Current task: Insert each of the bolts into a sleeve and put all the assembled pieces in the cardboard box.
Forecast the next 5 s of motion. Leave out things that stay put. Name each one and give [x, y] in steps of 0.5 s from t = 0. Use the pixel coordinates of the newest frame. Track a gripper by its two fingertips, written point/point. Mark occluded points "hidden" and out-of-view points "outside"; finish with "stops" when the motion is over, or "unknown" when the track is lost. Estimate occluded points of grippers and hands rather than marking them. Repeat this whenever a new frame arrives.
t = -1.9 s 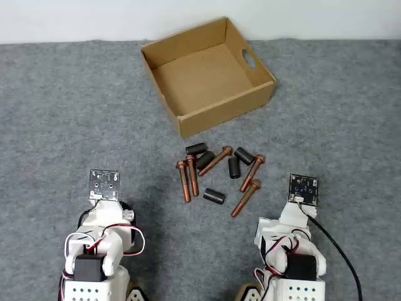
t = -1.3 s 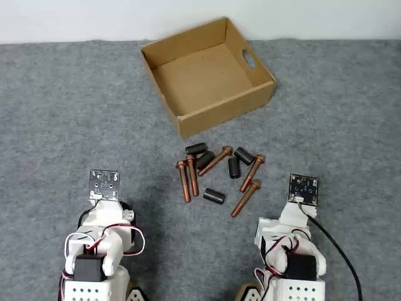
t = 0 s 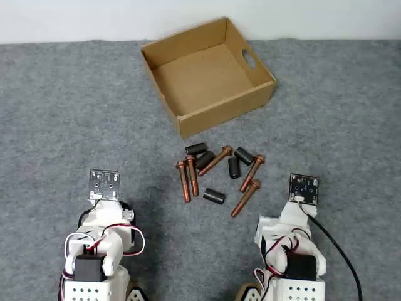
copper bolt: [246, 198] [246, 198] [246, 198] [246, 198] [246, 198] [250, 198] [254, 199] [248, 189] hidden hidden hidden
right gripper: [281, 222]/[276, 221] [280, 214]/[275, 212] [267, 209]/[259, 206] [254, 200]/[239, 194] [253, 198]/[241, 192] [257, 198]/[246, 193] [261, 198]/[251, 194] [254, 187]/[243, 184] [240, 186]/[228, 188] [230, 188]/[220, 194] [222, 189]/[214, 199]

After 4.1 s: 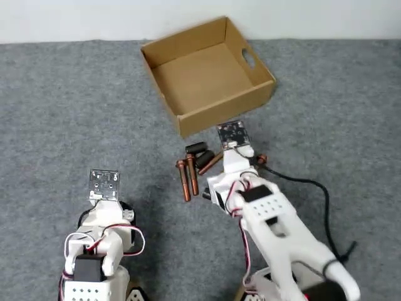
black sleeve: [214, 196] hidden hidden hidden [216, 179] [229, 169] hidden hidden hidden hidden [299, 207]
left gripper: [118, 203]/[123, 203] [118, 203]/[123, 203] [118, 203]/[123, 203] [118, 203]/[123, 203] [118, 203]/[123, 203] [118, 203]/[123, 203] [118, 203]/[123, 203] [118, 203]/[123, 203] [122, 196]/[127, 197] [120, 160]/[125, 161] [160, 170]/[170, 171]
right gripper: [237, 187]/[225, 190] [228, 188]/[219, 195] [220, 189]/[212, 200] [216, 184]/[209, 195] [219, 173]/[213, 183] [254, 170]/[244, 176] [291, 183]/[278, 184] [307, 198]/[293, 193] [303, 209]/[289, 204] [301, 213]/[287, 208] [306, 206]/[291, 201]

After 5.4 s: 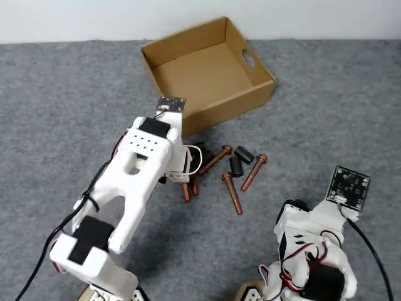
black sleeve: [299, 207] [299, 207] [299, 207] [299, 207] [297, 206] [287, 203] [259, 204] [223, 210] [206, 212] [203, 210] [200, 209]
copper bolt: [184, 181] [184, 181] [178, 180] [174, 182] [170, 195] [160, 186] [150, 178] [168, 177] [179, 182] [185, 192] [192, 201]
left gripper: [164, 179]/[182, 177] [169, 174]/[187, 174] [168, 170]/[182, 171] [168, 173]/[179, 174] [167, 185]/[177, 186] [155, 175]/[167, 176] [142, 165]/[158, 166] [154, 166]/[171, 168] [164, 173]/[181, 176] [172, 183]/[189, 188] [180, 194]/[197, 201]
right gripper: [306, 206]/[291, 201] [306, 206]/[291, 201] [306, 206]/[291, 201] [306, 206]/[291, 201] [304, 206]/[289, 201] [294, 203]/[279, 198] [268, 202]/[251, 202] [230, 204]/[213, 210] [211, 202]/[196, 214] [206, 199]/[193, 214] [201, 196]/[190, 214]

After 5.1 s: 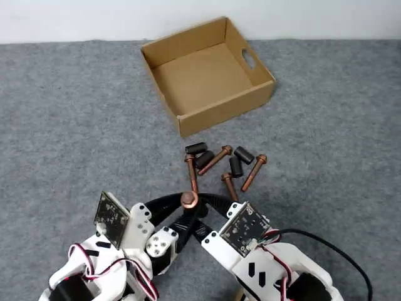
black sleeve: [199, 209] [197, 211] [237, 187] [239, 138] [224, 87] hidden hidden hidden [214, 103] stops
copper bolt: [193, 203] [196, 205] [238, 181] [239, 135] [222, 82] [212, 78] [211, 95] hidden [213, 101] stops
left gripper: [183, 196]/[199, 204] [181, 199]/[205, 212] [126, 180]/[131, 180] [116, 192]/[121, 193] stops
right gripper: [200, 196]/[189, 214] [202, 196]/[187, 211] [247, 176]/[229, 181] [249, 132]/[230, 134] [229, 79]/[213, 80] [218, 74]/[203, 76] [222, 96]/[207, 100] [231, 106]/[214, 112] [238, 138]/[224, 147] [250, 149]/[235, 159] [252, 143]/[238, 152]

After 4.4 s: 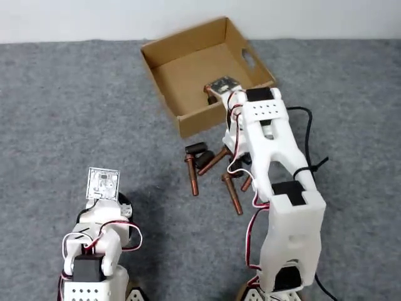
black sleeve: [244, 156] [246, 149] [249, 143] [255, 145] hidden hidden hidden hidden [285, 203] stops
left gripper: [117, 193]/[122, 193] [117, 192]/[122, 193] [117, 192]/[122, 193] [117, 192]/[122, 192] [117, 191]/[122, 192] [123, 188]/[129, 189] [142, 178]/[150, 179] [160, 167]/[171, 168] [175, 158]/[188, 160] [174, 160]/[193, 160] [173, 161]/[198, 160]
right gripper: [249, 150]/[235, 161] [252, 144]/[238, 154] [254, 138]/[240, 147] [266, 148]/[252, 155] [287, 183]/[273, 187] [296, 197]/[280, 198] [295, 199]/[279, 199] [294, 202]/[278, 199] stops

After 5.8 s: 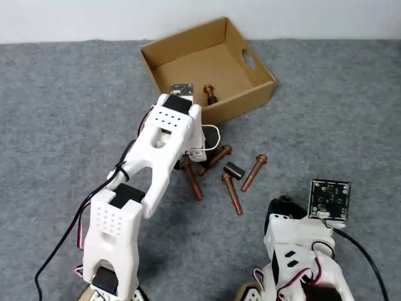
black sleeve: [285, 203] [285, 203] [285, 203] [285, 203] [285, 203] [252, 211] [225, 215] [213, 212] [200, 211] [199, 207] [200, 204]
copper bolt: [192, 180] [192, 180] [190, 175] [191, 156] [181, 158] [165, 164] [155, 169] [163, 174] [178, 180] stops
left gripper: [177, 166]/[206, 166] [179, 174]/[205, 174] [182, 173]/[198, 173] [185, 154]/[196, 153] [176, 153]/[187, 154] [159, 158]/[173, 159] [147, 163]/[162, 164] [153, 171]/[169, 171] [168, 176]/[185, 176] stops
right gripper: [293, 203]/[277, 200] [293, 203]/[277, 200] [293, 203]/[277, 200] [293, 203]/[277, 200] [293, 203]/[277, 200] [259, 207]/[243, 209] [230, 207]/[214, 214] [216, 203]/[202, 213] [201, 200]/[189, 214] [201, 196]/[188, 210] [202, 194]/[189, 209]

